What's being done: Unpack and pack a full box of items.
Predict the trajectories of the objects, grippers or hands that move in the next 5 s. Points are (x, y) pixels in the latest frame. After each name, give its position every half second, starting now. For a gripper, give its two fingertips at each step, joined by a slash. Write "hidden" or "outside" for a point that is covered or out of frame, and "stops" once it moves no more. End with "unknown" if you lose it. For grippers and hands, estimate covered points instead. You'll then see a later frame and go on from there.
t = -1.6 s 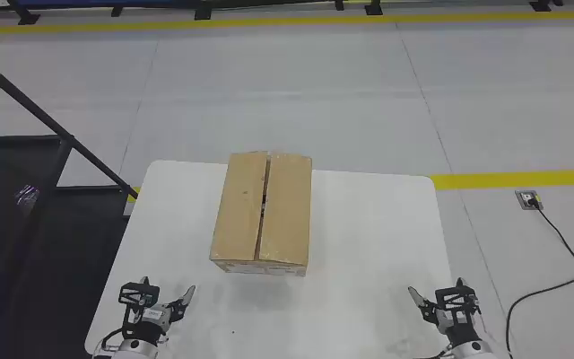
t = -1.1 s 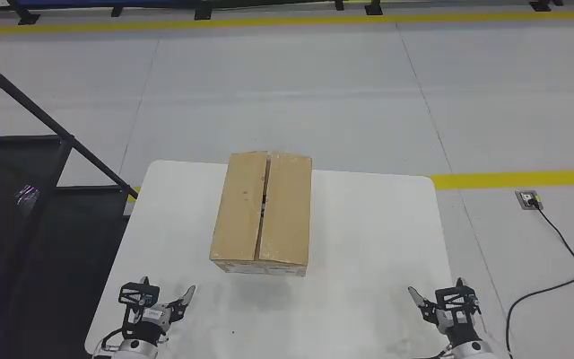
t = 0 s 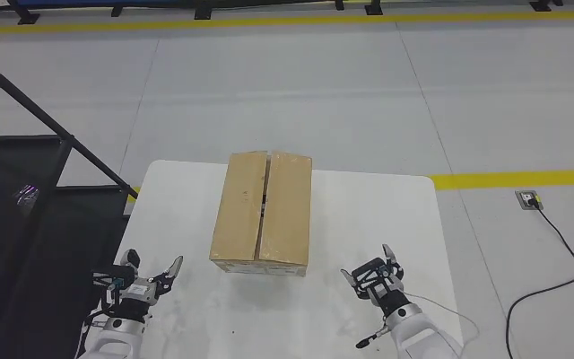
brown cardboard box: (263, 215) (266, 215) (268, 215) (274, 215) (285, 217) (290, 218) (290, 218) (292, 219) (296, 220) (299, 220) (302, 219)
robot's left gripper: (127, 251)/(184, 258) (139, 230)/(192, 236) (173, 208)/(222, 218) (190, 211)/(237, 224) (204, 216)/(250, 233) (213, 220)/(259, 239) (191, 222)/(239, 235) (183, 223)/(231, 234) (205, 232)/(247, 260) (227, 239)/(267, 272) (248, 242)/(287, 279)
robot's right gripper: (339, 274)/(388, 246) (337, 259)/(388, 238) (347, 263)/(399, 240) (346, 270)/(397, 239) (335, 278)/(383, 241) (315, 273)/(355, 231) (310, 262)/(339, 227) (323, 240)/(323, 239) (335, 239)/(340, 234) (326, 282)/(370, 238) (340, 293)/(391, 246)

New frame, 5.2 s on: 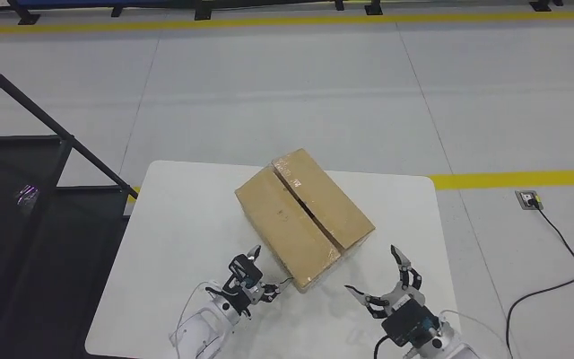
brown cardboard box: (303, 219) (305, 218) (305, 218) (305, 218) (305, 218) (303, 220) (304, 228) (304, 232) (304, 232) (305, 229) (308, 225)
robot's left gripper: (256, 243)/(295, 281) (267, 241)/(305, 281) (174, 225)/(224, 243) (158, 225)/(208, 237) (158, 225)/(208, 237) (158, 225)/(208, 237) (158, 225)/(208, 237) (159, 212)/(210, 222) (176, 195)/(224, 208) (187, 192)/(232, 206) (199, 196)/(241, 215)
robot's right gripper: (344, 290)/(396, 244) (362, 273)/(414, 240) (346, 271)/(376, 241) (345, 261)/(359, 245) (341, 259)/(345, 251) (316, 253)/(318, 250) (318, 263)/(318, 263) (327, 285)/(344, 262) (316, 322)/(371, 294) (308, 303)/(360, 284) (324, 290)/(376, 278)

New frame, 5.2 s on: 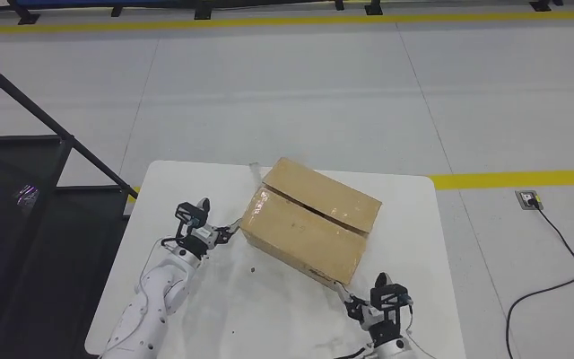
brown cardboard box: (310, 223) (318, 226) (322, 228) (323, 229) (323, 229) (323, 229) (324, 227) (328, 223) stops
robot's left gripper: (203, 198)/(245, 221) (213, 207)/(254, 234) (227, 224)/(267, 256) (191, 215)/(237, 238) (189, 202)/(235, 222) (186, 202)/(232, 221) (186, 201)/(231, 220) (199, 200)/(241, 222) (222, 186)/(263, 209) (204, 180)/(251, 195) (182, 205)/(230, 215)
robot's right gripper: (333, 285)/(383, 276) (356, 287)/(391, 271) (362, 285)/(392, 267) (367, 286)/(395, 268) (351, 286)/(388, 270) (346, 285)/(386, 268) (347, 276)/(395, 264) (361, 266)/(406, 259) (383, 283)/(419, 267) (382, 281)/(417, 265) (369, 277)/(403, 257)

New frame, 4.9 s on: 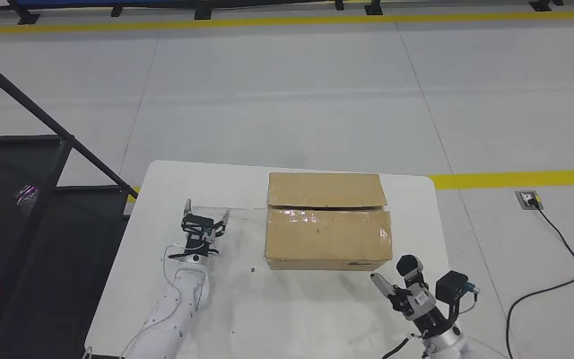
brown cardboard box: (328, 223) (328, 223) (328, 223) (320, 223) (315, 223) (312, 223) (310, 224) (308, 229) stops
robot's left gripper: (184, 199)/(232, 210) (184, 219)/(231, 231) (180, 234)/(231, 250) (140, 237)/(194, 249) (138, 235)/(192, 247) (146, 234)/(198, 248) (144, 232)/(197, 249) (195, 236)/(240, 272) (204, 243)/(247, 277) stops
robot's right gripper: (371, 277)/(406, 257) (368, 275)/(400, 256) (407, 248)/(413, 235) (387, 235)/(391, 229) (375, 249)/(378, 237) (374, 237)/(377, 226) (375, 274)/(359, 240) (357, 341)/(349, 290) (362, 267)/(354, 248) (355, 235)/(353, 237) (350, 195)/(352, 206)

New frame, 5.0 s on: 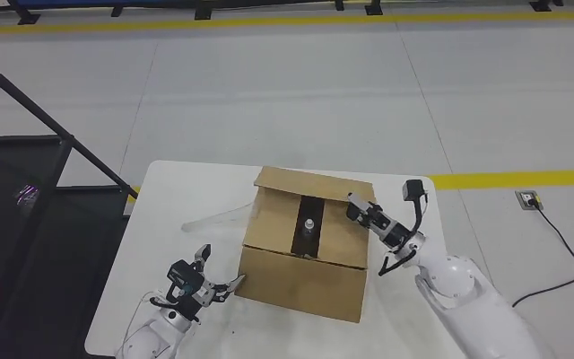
robot's left gripper: (204, 243)/(247, 277) (204, 243)/(247, 277) (204, 243)/(247, 277) (181, 235)/(230, 263) (172, 233)/(223, 252) (174, 238)/(224, 262) (196, 231)/(246, 265) (204, 210)/(256, 239) (168, 209)/(225, 226) (154, 224)/(206, 236) (156, 220)/(208, 233)
robot's right gripper: (350, 195)/(352, 206) (350, 145)/(364, 163) (344, 140)/(361, 163) (326, 154)/(329, 169) (292, 189)/(308, 202) (288, 176)/(299, 195) (285, 161)/(284, 182) (263, 162)/(264, 180) (270, 177)/(265, 185) (320, 220)/(308, 199) (320, 222)/(309, 201)

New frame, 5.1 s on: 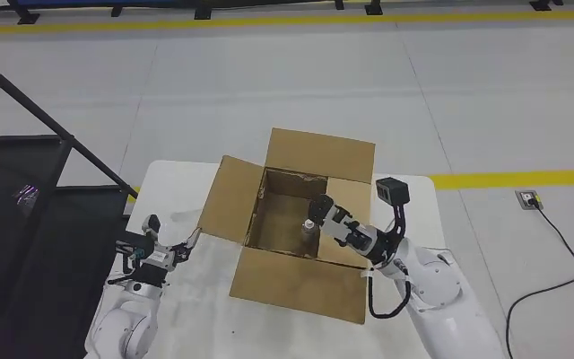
robot's left gripper: (149, 216)/(203, 230) (174, 200)/(233, 240) (287, 203)/(323, 236) (287, 207)/(323, 237) (311, 234)/(341, 253) (329, 231)/(356, 247) (360, 216)/(392, 237) (386, 221)/(423, 239) (388, 223)/(425, 238) (378, 183)/(406, 191) (267, 169)/(297, 183)
robot's right gripper: (324, 225)/(312, 203) (353, 234)/(349, 208) (414, 253)/(402, 223) (413, 250)/(400, 220) (421, 236)/(407, 212) (429, 237)/(414, 215) (465, 240)/(441, 214) (530, 259)/(492, 231) (533, 259)/(491, 235) (491, 253)/(467, 220) (397, 245)/(401, 202)

